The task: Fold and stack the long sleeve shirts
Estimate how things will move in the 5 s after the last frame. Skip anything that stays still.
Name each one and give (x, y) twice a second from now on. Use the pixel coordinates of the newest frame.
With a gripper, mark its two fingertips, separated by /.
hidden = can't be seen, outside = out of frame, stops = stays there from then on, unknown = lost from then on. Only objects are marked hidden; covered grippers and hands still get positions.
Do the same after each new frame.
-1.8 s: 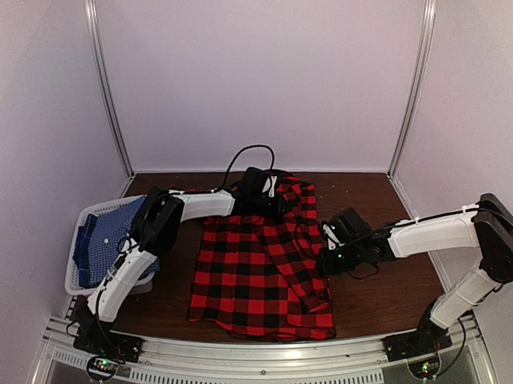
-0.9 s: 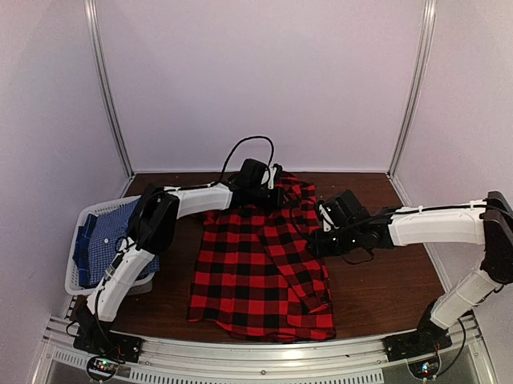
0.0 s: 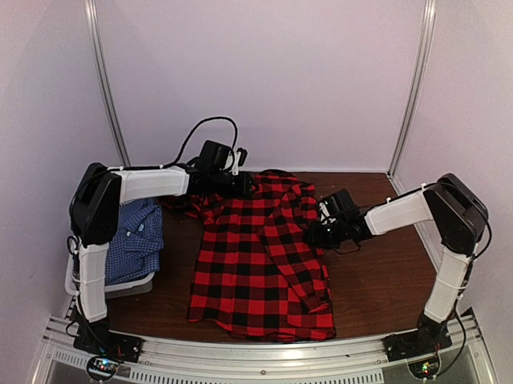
red and black plaid shirt: (261, 258) (261, 258) (261, 258) (274, 253) (291, 247) (299, 245) (299, 245) (299, 245) (299, 245) (299, 245) (296, 248)
robot's left gripper: (251, 189)/(258, 189) (239, 192)/(246, 192) (222, 208)/(230, 208) (218, 214)/(226, 214) (234, 233)/(242, 233) (215, 200)/(226, 198) (209, 182)/(222, 180) (210, 184)/(224, 183) (216, 196)/(217, 196) (212, 180)/(212, 180) (212, 178)/(212, 178)
robot's right gripper: (303, 239)/(310, 241) (317, 218)/(326, 220) (314, 226)/(320, 227) (318, 225)/(318, 225) (347, 217)/(347, 217) (349, 208)/(360, 211) (328, 207)/(342, 209) (304, 225)/(320, 224) (267, 248)/(283, 242) (249, 281)/(264, 271) (241, 305)/(253, 293)

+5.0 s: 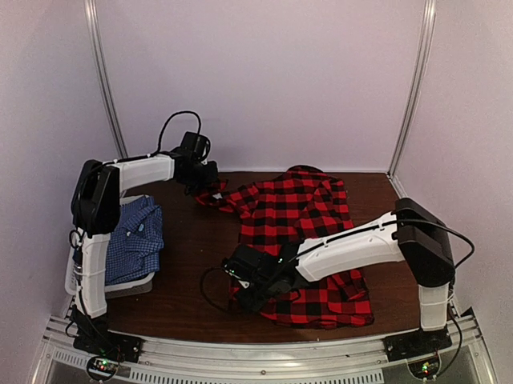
robot's left gripper: (212, 178)/(212, 178) (214, 166)/(215, 166) (234, 149)/(235, 149) (265, 165)/(266, 165) (278, 200)/(278, 200) (261, 233)/(266, 236) (248, 223)/(255, 226) (269, 224)/(281, 229) (275, 219)/(287, 223) (282, 229)/(283, 229) (288, 220)/(288, 220)
robot's right gripper: (241, 305)/(253, 293) (235, 302)/(248, 291) (273, 212)/(291, 209) (299, 201)/(317, 201) (306, 203)/(324, 204) (297, 225)/(314, 224) (284, 225)/(301, 222) (296, 221)/(314, 220) (309, 218)/(327, 219) (308, 219)/(326, 219) (306, 208)/(324, 204)

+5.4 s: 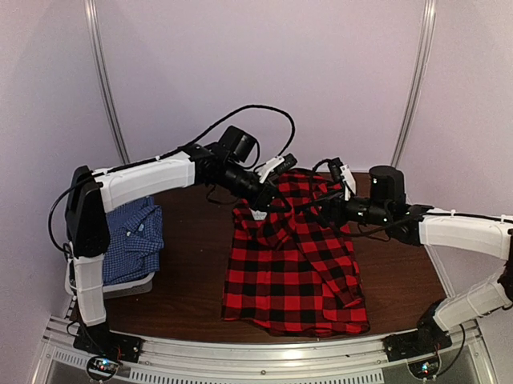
robot's left gripper: (290, 210)/(290, 210) (292, 214)/(292, 214) (291, 213)/(291, 214) (275, 206)/(281, 210) (237, 217)/(247, 218) (215, 258)/(228, 259) (216, 291)/(231, 293) (219, 311)/(231, 313) (218, 310)/(218, 310) (210, 293)/(210, 293) (250, 297)/(250, 298)
robot's right gripper: (302, 207)/(319, 198) (287, 226)/(300, 214) (283, 226)/(287, 222) (305, 215)/(305, 215) (333, 147)/(334, 147) (349, 155)/(349, 155) (351, 158)/(352, 158) (349, 159)/(349, 159) (347, 159)/(348, 159) (349, 150)/(349, 151) (371, 139)/(372, 139)

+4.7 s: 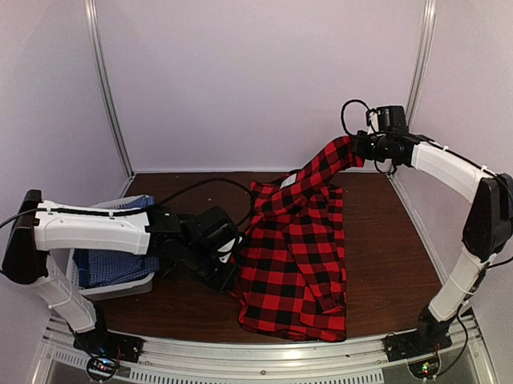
red and black plaid shirt: (296, 249) (300, 249) (304, 249) (305, 252) (303, 257) stops
robot's left gripper: (232, 286)/(232, 286) (259, 302)/(259, 302) (270, 308)/(270, 309) (272, 303)/(279, 312) (263, 238)/(272, 239) (265, 233)/(277, 233) (258, 251)/(271, 251) (282, 216)/(295, 216) (300, 202)/(313, 204) (308, 207)/(316, 208) (313, 208)/(313, 208)
robot's right gripper: (355, 146)/(355, 146) (381, 135)/(381, 136) (382, 139)/(383, 139) (383, 157)/(383, 157) (352, 190)/(352, 190) (291, 253)/(296, 252) (294, 231)/(314, 230) (333, 213)/(345, 217) (330, 222)/(340, 226) (329, 226)/(335, 228) (331, 226)/(331, 226)

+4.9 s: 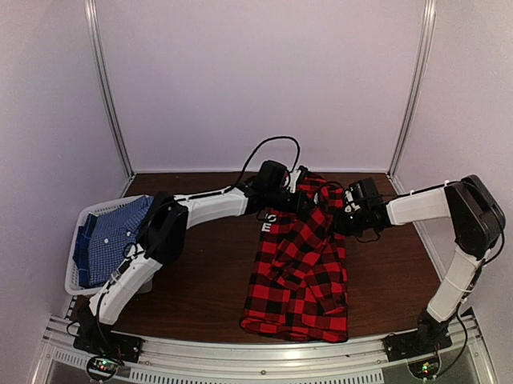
robot's left gripper: (314, 207)/(314, 207) (303, 193)/(303, 193) (295, 192)/(295, 192) (277, 207)/(288, 207) (267, 238)/(279, 239) (265, 258)/(278, 260) (263, 265)/(275, 267) (270, 270)/(273, 271) (270, 271)/(270, 271) (260, 282)/(260, 282) (253, 287)/(253, 287)
robot's right gripper: (331, 227)/(331, 227) (335, 224)/(335, 224) (329, 226)/(329, 226) (334, 225)/(342, 227) (334, 211)/(346, 215) (332, 213)/(344, 216) (331, 213)/(344, 216) (331, 213)/(344, 216) (331, 211)/(343, 214) (329, 212)/(341, 214) (320, 213)/(333, 215)

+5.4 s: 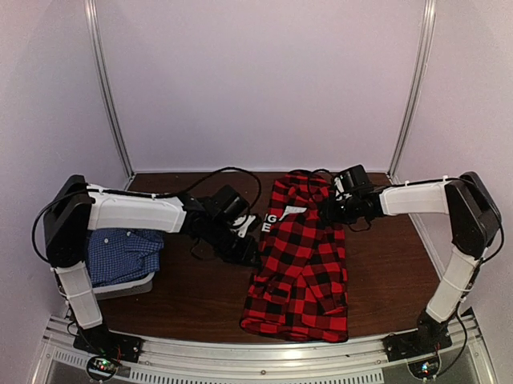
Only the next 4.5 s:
red and black plaid shirt: (301, 258) (301, 258) (301, 258) (299, 263) (289, 271) (285, 274) stops
robot's left gripper: (250, 263)/(260, 264) (259, 210)/(270, 211) (264, 221)/(270, 222) (258, 231)/(259, 231) (230, 246)/(234, 246) (237, 203)/(247, 203) (245, 209)/(254, 209) (243, 208)/(254, 208) (244, 208)/(254, 207) (251, 213)/(252, 213)
robot's right gripper: (318, 213)/(331, 215) (322, 214)/(335, 216) (326, 221)/(339, 223) (325, 222)/(338, 225) (305, 234)/(318, 235) (296, 227)/(310, 229) (293, 233)/(305, 235) (290, 235)/(301, 237) (286, 234)/(297, 235) (288, 235)/(293, 236)

